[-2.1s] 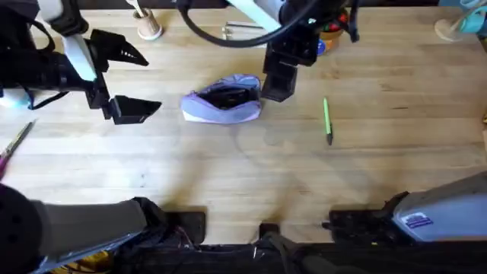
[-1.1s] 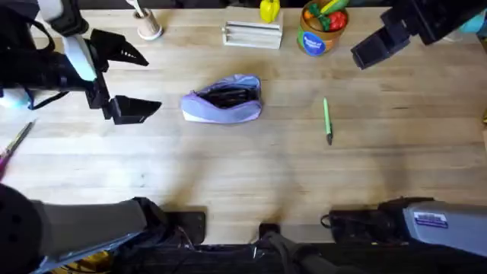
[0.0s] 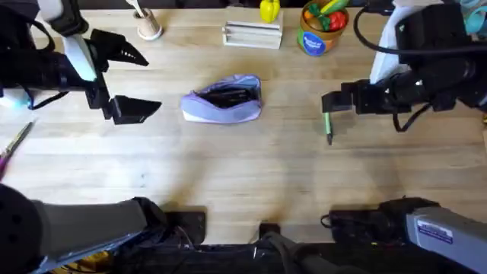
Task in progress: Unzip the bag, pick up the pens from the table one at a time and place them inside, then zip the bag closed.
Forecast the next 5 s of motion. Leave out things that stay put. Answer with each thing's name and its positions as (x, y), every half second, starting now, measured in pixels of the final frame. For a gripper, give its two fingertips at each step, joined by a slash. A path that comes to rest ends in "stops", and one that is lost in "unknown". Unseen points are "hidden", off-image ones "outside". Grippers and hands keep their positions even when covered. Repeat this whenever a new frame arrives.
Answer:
green pen: (328, 121) (328, 121) (328, 121) (330, 120) (311, 93) (291, 65) (271, 47) (248, 72) (224, 96) (227, 104) (227, 107)
robot's right gripper: (331, 107)/(367, 106) (320, 101)/(355, 102) (315, 110)/(348, 113) (329, 110)/(334, 111) (333, 110)/(333, 110) (325, 69)/(326, 69) (255, 32)/(256, 32) (214, 69)/(214, 68) (218, 94)/(218, 94) (220, 102)/(220, 101) (222, 117)/(221, 83)

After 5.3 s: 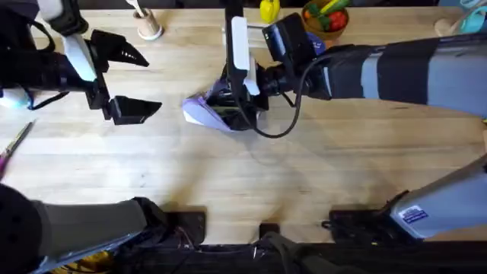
robot's left gripper: (149, 64)/(162, 100) (148, 63)/(162, 99) (147, 65)/(160, 102) (154, 77)/(163, 109) (163, 89)/(169, 118) (165, 93)/(170, 120) stops
robot's right gripper: (222, 117)/(221, 83) (222, 119)/(223, 86) (210, 95)/(229, 73) (199, 64)/(227, 52) (184, 62)/(215, 63) (181, 83)/(211, 82) (176, 96)/(206, 91) (168, 104)/(196, 99) (174, 103)/(192, 100) (179, 102)/(189, 100) (185, 101)/(185, 101)

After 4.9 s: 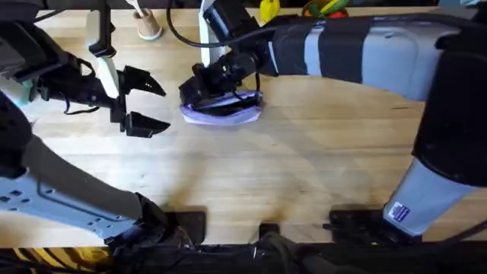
robot's left gripper: (166, 93)/(171, 121) (166, 92)/(172, 119) (173, 81)/(179, 109) (191, 82)/(194, 108) (193, 96)/(193, 96) (194, 95)/(194, 95) (197, 94)/(197, 94) (197, 94)/(197, 94) (197, 94)/(197, 94) (195, 95)/(195, 95) (192, 83)/(195, 109)
robot's right gripper: (185, 101)/(185, 101) (176, 86)/(176, 86) (178, 81)/(178, 81) (180, 83)/(180, 82) (186, 83)/(186, 83) (236, 70)/(236, 70) (272, 60)/(272, 60) (283, 74)/(284, 74) (292, 85)/(292, 85) (287, 84)/(316, 91) (299, 18)/(335, 24)

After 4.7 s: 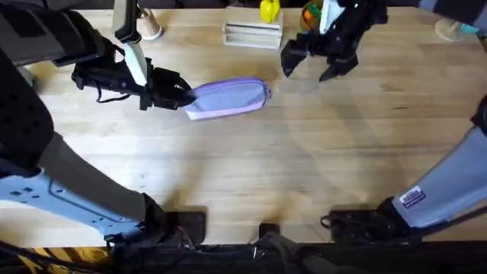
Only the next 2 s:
robot's left gripper: (195, 95)/(195, 95) (191, 82)/(195, 110) (166, 61)/(175, 93) (150, 37)/(161, 80) (156, 54)/(166, 94)
robot's right gripper: (289, 74)/(320, 78) (301, 1)/(339, 6) (327, 8)/outside (357, 56)/(410, 34) (347, 71)/(397, 58)

